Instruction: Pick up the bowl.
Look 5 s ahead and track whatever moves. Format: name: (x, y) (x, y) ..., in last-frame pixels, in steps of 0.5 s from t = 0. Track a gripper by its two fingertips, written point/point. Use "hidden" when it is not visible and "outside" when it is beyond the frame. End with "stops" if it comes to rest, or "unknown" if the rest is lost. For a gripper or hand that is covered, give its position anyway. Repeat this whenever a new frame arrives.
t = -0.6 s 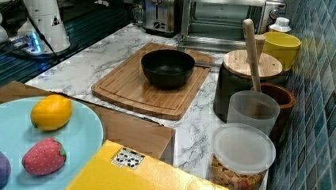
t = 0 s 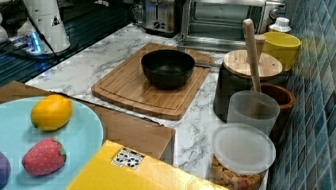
black bowl: (168, 69) (168, 69) (168, 69) (168, 69) (168, 69) (168, 69) (167, 69) (173, 56) (179, 42) (185, 28) (194, 9)
black robot gripper: outside outside (145, 44)/(161, 40) (139, 52)/(156, 48) (135, 63)/(150, 59) (139, 70)/(148, 67) (143, 77)/(146, 76) (149, 62)/(152, 61) (155, 48)/(158, 46) (161, 33)/(164, 31) (171, 13)/(174, 12)

